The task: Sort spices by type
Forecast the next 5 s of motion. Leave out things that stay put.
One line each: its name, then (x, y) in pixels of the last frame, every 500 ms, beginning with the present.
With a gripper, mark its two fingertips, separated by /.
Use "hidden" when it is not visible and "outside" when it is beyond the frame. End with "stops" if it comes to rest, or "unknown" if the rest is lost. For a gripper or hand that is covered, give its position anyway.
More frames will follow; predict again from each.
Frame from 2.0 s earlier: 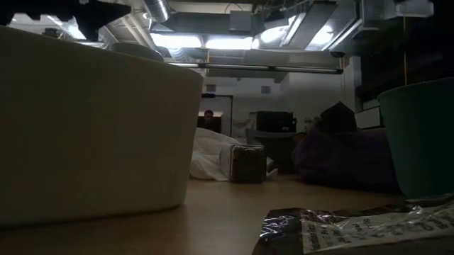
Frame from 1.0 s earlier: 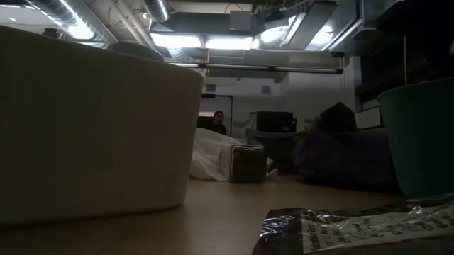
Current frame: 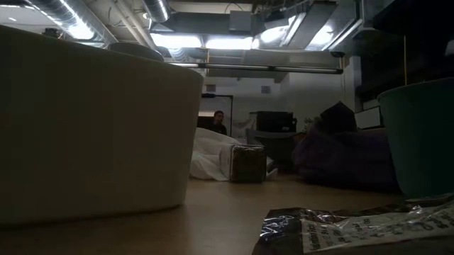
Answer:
small clear jar of reddish spice: hidden hidden hidden hidden hidden hidden hidden hidden hidden (231, 44) (232, 107)
left gripper: outside outside outside outside outside outside outside outside outside (222, 46)/(233, 37) (225, 111)/(237, 103)

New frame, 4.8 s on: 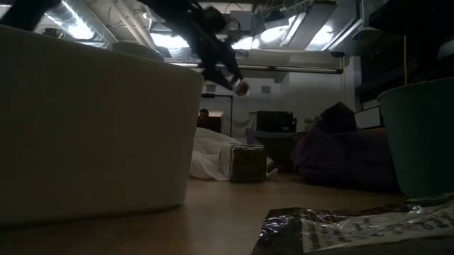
small clear jar of reddish spice: (239, 86) (226, 128) hidden hidden hidden hidden hidden hidden hidden hidden hidden
left gripper: (232, 90)/(243, 79) (217, 134)/(229, 129) (212, 146)/(224, 145) (209, 152)/(220, 152) (209, 152)/(223, 152) (212, 150)/(228, 150) (223, 139)/(237, 138) (235, 128)/(245, 126) (229, 137)/(241, 136) (219, 153)/(234, 153) (221, 157)/(237, 157)

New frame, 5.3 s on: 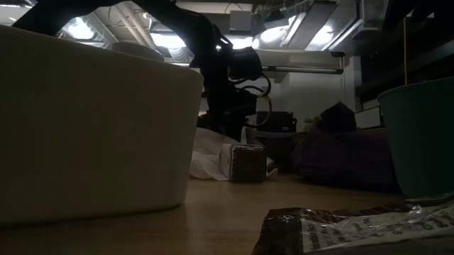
orange spice bottle with black cap: hidden hidden hidden (235, 115) (228, 97) (267, 74) (290, 49) (310, 25) (309, 17) (302, 6) (295, 1)
left gripper: (223, 158)/(238, 159) (228, 162)/(236, 163) (231, 153)/(237, 153) (234, 124)/(239, 125) (227, 98)/(232, 101) (262, 70)/(269, 72) (285, 46)/(293, 45) (304, 24)/(313, 20) (304, 13)/(314, 7) outside outside
right gripper: (384, 30)/(412, 22) (384, 30)/(412, 22) (384, 30)/(412, 22) (384, 30)/(412, 21) (377, 20)/(402, 12) (366, 38)/(376, 33) (341, 47)/(352, 49) (330, 52)/(337, 56) (331, 42)/(341, 31) (332, 25)/(340, 2) (335, 6)/(343, 0)

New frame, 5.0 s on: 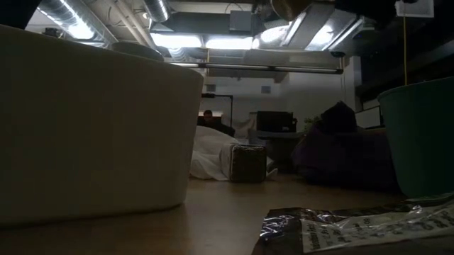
orange spice bottle with black cap: (295, 1) hidden hidden hidden hidden (339, 29) (340, 33) (340, 40) (341, 47) (345, 55) (343, 50)
right gripper: (335, 6)/(343, 0) outside outside outside outside (336, 12)/(338, 4) (337, 16)/(338, 8) (337, 22)/(338, 15) (338, 28)/(339, 23) (340, 38)/(340, 33) (338, 33)/(338, 27)

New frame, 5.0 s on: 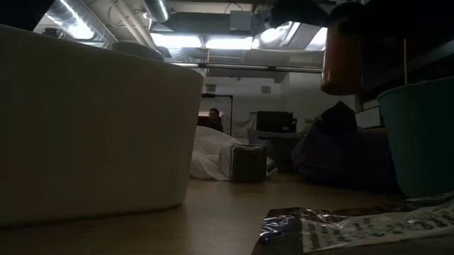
orange spice bottle with black cap: (343, 50) (339, 43) (343, 49) (342, 50) (315, 42) (253, 29) (155, 17) (82, 16) (26, 26) hidden hidden
left gripper: (335, 26)/(342, 14) (331, 28)/(340, 18) (335, 33)/(348, 21) (336, 33)/(348, 25) (312, 22)/(326, 14) (299, 15)/(312, 7) outside outside outside outside outside
right gripper: (338, 33)/(338, 27) (336, 25)/(336, 20) (339, 32)/(339, 25) (340, 35)/(340, 26) (335, 49)/(352, 25) (332, 58)/(360, 25) stops

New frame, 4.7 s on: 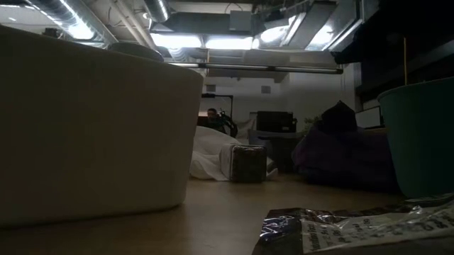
right gripper: (331, 57)/(362, 25) (331, 57)/(362, 25) (331, 57)/(362, 25) (331, 57)/(361, 26) (330, 53)/(354, 24) (319, 38)/(335, 3) (291, 45)/(283, 8) (267, 101)/(237, 82) (264, 138)/(227, 129) (264, 148)/(226, 146) (265, 152)/(226, 155)

